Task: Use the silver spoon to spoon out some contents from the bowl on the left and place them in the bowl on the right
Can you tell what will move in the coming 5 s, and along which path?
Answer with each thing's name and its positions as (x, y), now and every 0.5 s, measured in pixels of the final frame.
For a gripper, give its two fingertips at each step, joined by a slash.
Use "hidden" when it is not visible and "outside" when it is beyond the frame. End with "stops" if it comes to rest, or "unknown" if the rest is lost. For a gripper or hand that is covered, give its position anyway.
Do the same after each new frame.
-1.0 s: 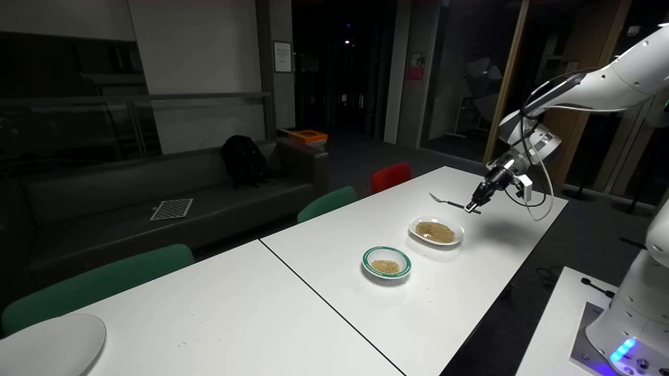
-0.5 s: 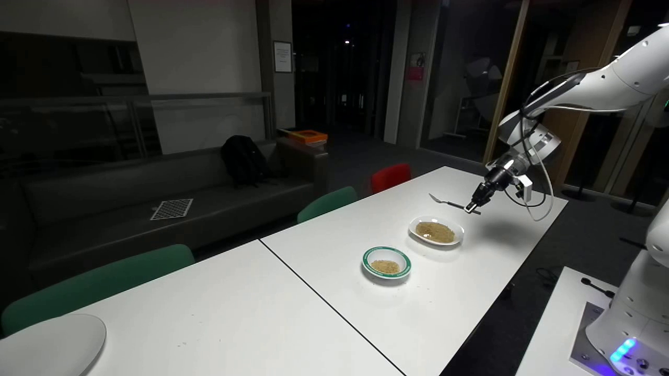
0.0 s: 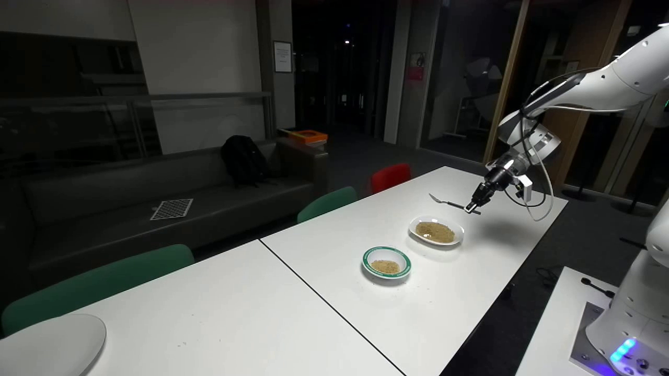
silver spoon: (454, 204) (456, 204) (458, 204) (460, 205) (464, 202) (465, 197) (465, 192) (465, 196) (463, 211) (461, 224) (458, 231)
gripper: (467, 213)/(467, 212) (467, 213)/(467, 212) (470, 213)/(469, 212) (474, 214)/(474, 212) (478, 211)/(478, 209) (479, 205)/(479, 203) (480, 200)/(479, 197) (480, 199)/(480, 196) (482, 214)/(482, 212) (475, 232)/(474, 231) (473, 238)/(472, 238)

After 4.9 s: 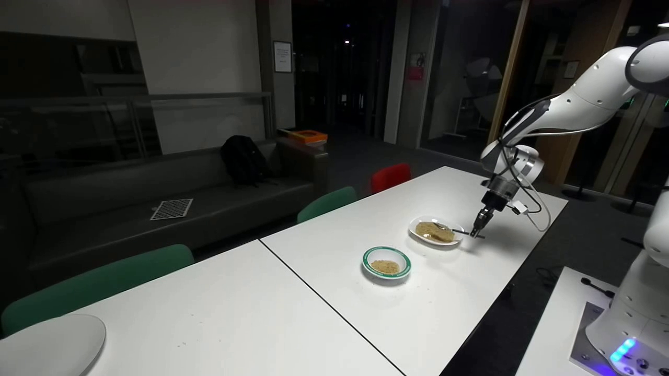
gripper: (473, 237)/(472, 237) (472, 239)/(472, 240) (472, 239)/(471, 240) (473, 240)/(471, 241) (474, 238)/(472, 239) (473, 238)/(471, 238) (473, 240)/(471, 240) (475, 239)/(467, 240) (479, 231)/(464, 233) (475, 210)/(463, 212) (480, 199)/(471, 202)

